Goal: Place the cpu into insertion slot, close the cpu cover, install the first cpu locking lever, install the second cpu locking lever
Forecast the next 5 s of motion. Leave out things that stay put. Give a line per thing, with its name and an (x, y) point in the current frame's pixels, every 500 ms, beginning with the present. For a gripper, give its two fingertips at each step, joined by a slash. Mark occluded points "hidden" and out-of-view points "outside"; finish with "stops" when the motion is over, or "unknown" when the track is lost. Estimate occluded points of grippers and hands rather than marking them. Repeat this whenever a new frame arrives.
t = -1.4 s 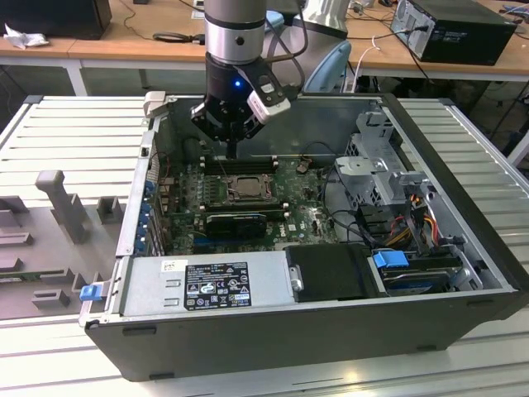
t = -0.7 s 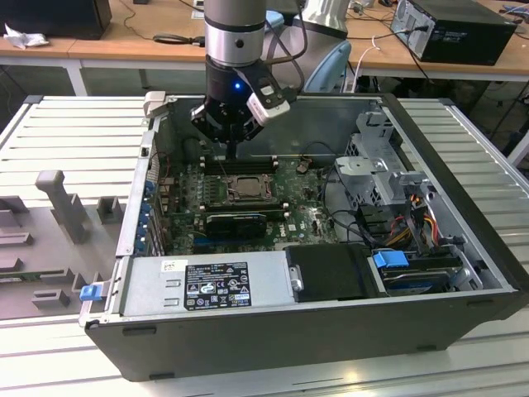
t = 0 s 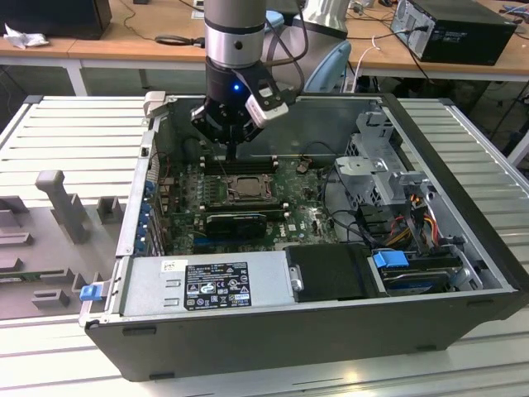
gripper: (231, 160)/(231, 160) (231, 160)/(231, 160) (231, 161)/(231, 161) (230, 162)/(229, 162) (225, 163)/(225, 163) (221, 164)/(221, 164) (220, 164)/(219, 164) stops

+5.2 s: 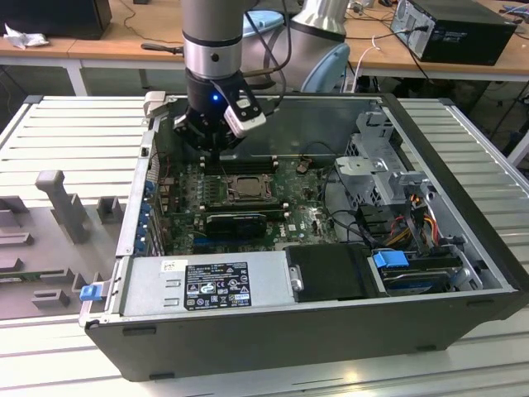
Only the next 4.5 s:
metal cpu locking lever: (220, 163) (220, 163) (220, 163) (220, 163) (227, 164) (234, 166) (241, 167) stops
gripper: (216, 166)/(215, 166) (211, 166)/(211, 166) (209, 163)/(209, 163) (208, 159)/(208, 159) (216, 155)/(216, 155) (229, 156)/(228, 156) (241, 157)/(241, 157) (243, 154)/(243, 154) (246, 156)/(246, 156) (247, 161)/(247, 161)

